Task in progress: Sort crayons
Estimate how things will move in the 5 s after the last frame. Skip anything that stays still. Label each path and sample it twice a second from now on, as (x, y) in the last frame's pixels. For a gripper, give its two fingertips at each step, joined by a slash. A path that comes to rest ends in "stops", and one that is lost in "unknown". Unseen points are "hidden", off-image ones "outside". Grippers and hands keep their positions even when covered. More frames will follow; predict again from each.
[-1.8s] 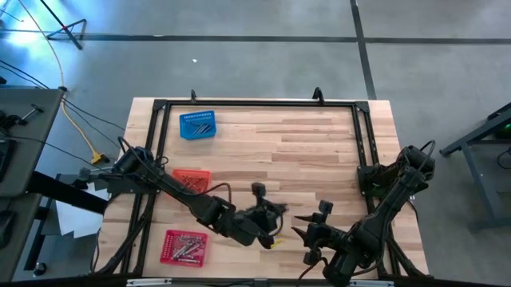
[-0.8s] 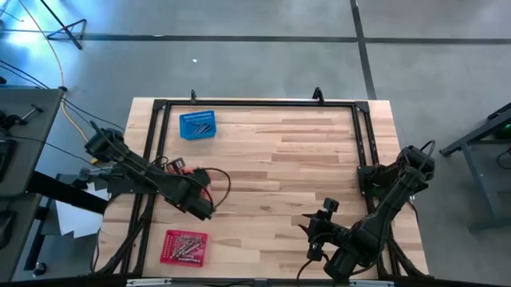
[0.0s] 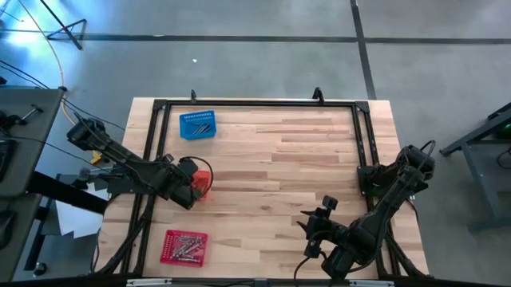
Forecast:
robot's left gripper: (191, 173)/(191, 173) (190, 171)/(193, 174) (211, 183)/(214, 187) (227, 198)/(229, 202) (238, 201)/(239, 206) (243, 205)/(243, 210) (242, 201)/(243, 206) (238, 207)/(239, 212) (240, 203)/(241, 209) (242, 206)/(242, 211) (241, 215)/(241, 220)
robot's right gripper: (298, 220)/(301, 212) (298, 220)/(301, 212) (307, 233)/(309, 224) (310, 232)/(312, 224) (309, 234)/(311, 225) (308, 235)/(310, 226) stops

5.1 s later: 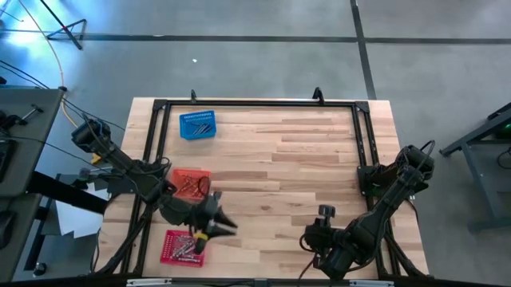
robot's left gripper: (239, 227)/(237, 232) (207, 272)/(202, 277) (169, 257)/(162, 260) (160, 245)/(153, 247) (153, 244)/(146, 245) (145, 248)/(138, 248) (154, 242)/(148, 243) (160, 240)/(154, 241) (176, 225)/(171, 228) (175, 217)/(170, 220) (172, 215)/(167, 218)
robot's right gripper: (306, 237)/(307, 228) (300, 231)/(299, 223) (323, 229)/(320, 219) (339, 205)/(334, 197) (340, 200)/(336, 192) (333, 197)/(330, 189) (329, 195)/(326, 187) stops

